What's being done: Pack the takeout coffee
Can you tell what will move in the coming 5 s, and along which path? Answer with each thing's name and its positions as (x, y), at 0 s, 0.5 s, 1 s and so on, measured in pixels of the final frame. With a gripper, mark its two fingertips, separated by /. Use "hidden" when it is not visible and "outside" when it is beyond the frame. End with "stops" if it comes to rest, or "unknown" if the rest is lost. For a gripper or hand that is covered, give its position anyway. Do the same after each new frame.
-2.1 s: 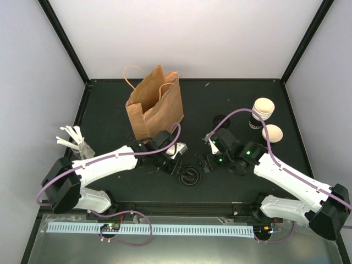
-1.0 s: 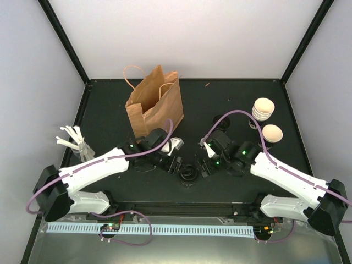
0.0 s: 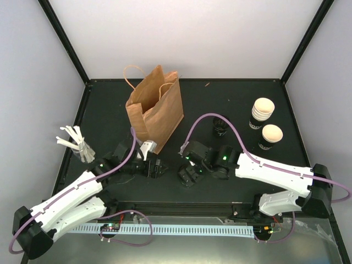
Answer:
left gripper: (167, 171)/(167, 167) (165, 175)/(165, 172) (167, 176)/(168, 173) (170, 175)/(170, 171) (170, 175)/(170, 171) stops

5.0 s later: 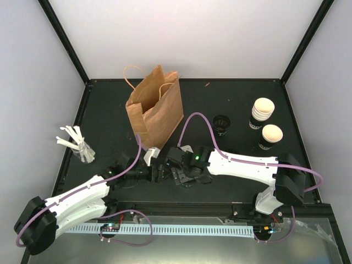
left gripper: (173, 176)/(173, 170) (174, 178)/(175, 171) (176, 179)/(176, 171) (178, 179)/(179, 171) (179, 179)/(180, 170) (180, 179)/(182, 170) (181, 179)/(183, 170) (177, 176)/(177, 170) (174, 174)/(174, 170) (177, 177)/(178, 173) (181, 178)/(182, 172)

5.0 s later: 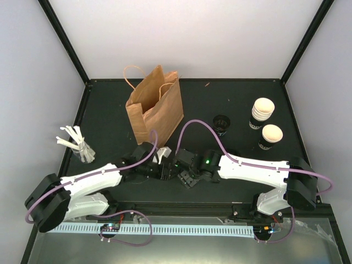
left gripper: (181, 178)/(183, 172) (181, 176)/(183, 171) (181, 173)/(182, 168) (184, 174)/(186, 169) (183, 174)/(184, 169) (180, 175)/(181, 170) (183, 180)/(187, 174) (176, 177)/(181, 171) (159, 166)/(162, 161) (152, 167)/(154, 162) (146, 172)/(148, 166)
right gripper: (179, 176)/(189, 188) (179, 175)/(189, 187) (178, 175)/(187, 186) (178, 175)/(187, 186) (179, 174)/(188, 186) (191, 164)/(195, 177) (205, 156)/(207, 169) (200, 161)/(204, 173) (181, 170)/(189, 183) (177, 173)/(186, 186) (177, 174)/(186, 186)

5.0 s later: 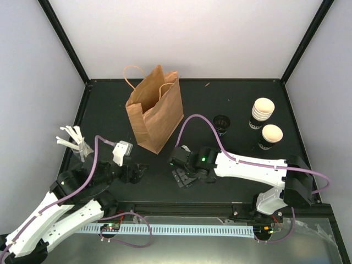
brown paper bag: (156, 110) (156, 110) (156, 110) (156, 110) (156, 110) (156, 110) (156, 110) (156, 110) (156, 110) (159, 113) (164, 119)
left gripper: (146, 172)/(148, 166) (146, 172)/(148, 167) (147, 172)/(149, 167) (149, 172)/(150, 168) (150, 172)/(152, 167) (150, 169)/(152, 164) (141, 147)/(141, 142) (138, 111)/(137, 107) (139, 95)/(140, 91) (140, 102)/(142, 98) (143, 115)/(146, 112)
right gripper: (177, 174)/(186, 186) (177, 174)/(186, 186) (176, 174)/(185, 186) (176, 174)/(185, 186) (176, 174)/(185, 186) (175, 173)/(184, 185) (179, 164)/(188, 175) (185, 155)/(193, 166) (192, 147)/(199, 159) (198, 134)/(204, 147) (204, 118)/(208, 133)

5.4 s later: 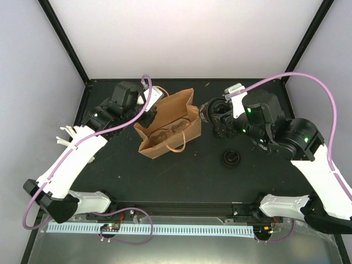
brown paper bag: (169, 124) (168, 126) (166, 128) (170, 144) (174, 150) (176, 159) (176, 163) (176, 165) (176, 167) (175, 167) (173, 168)
black lidded coffee cup: (213, 112) (196, 123) (178, 135) (176, 155) (174, 154) (186, 162) (187, 161) hidden hidden hidden hidden
brown pulp cup carrier: (169, 133) (166, 132) (164, 132) (170, 134) (178, 141) (178, 146) (178, 149) hidden hidden hidden hidden
left gripper: (147, 127)/(150, 124) (146, 126)/(149, 124) (145, 125)/(147, 123) (147, 138)/(150, 136) (149, 145)/(152, 143) (149, 149)/(152, 146) (147, 149)/(150, 147) (147, 132)/(149, 128) (148, 116)/(148, 111) (152, 121)/(153, 117) (156, 126)/(158, 122)
right gripper: (210, 104)/(212, 121) (192, 116)/(194, 132) (174, 128)/(176, 144) (170, 149)/(174, 164) (169, 148)/(175, 163) (178, 154)/(193, 160) (177, 155)/(193, 158) (176, 155)/(192, 158) (175, 155)/(191, 158) (171, 156)/(187, 158) (167, 157)/(182, 157)

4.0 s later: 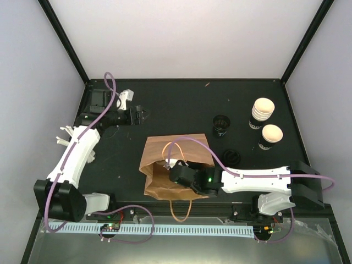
brown paper bag: (176, 167) (175, 167) (173, 168) (172, 169) (173, 171) (173, 172) (174, 174) (174, 174) (174, 172) (175, 165) (179, 155)
left gripper: (149, 117)/(149, 112) (153, 122)/(153, 117) (157, 127)/(158, 123) (160, 131)/(162, 128) (159, 134)/(161, 130) (158, 136)/(161, 133) (158, 138)/(161, 134) (160, 139)/(162, 135) (163, 139)/(165, 136) (160, 135)/(162, 131) (150, 123)/(151, 119)
right gripper: (175, 155)/(191, 158) (171, 156)/(186, 158) (166, 157)/(182, 157) (162, 158)/(178, 157) (159, 159)/(174, 157) (156, 161)/(171, 158) (153, 162)/(168, 157) (153, 159)/(168, 155) (153, 156)/(168, 151) (155, 151)/(168, 146) (157, 145)/(169, 139)

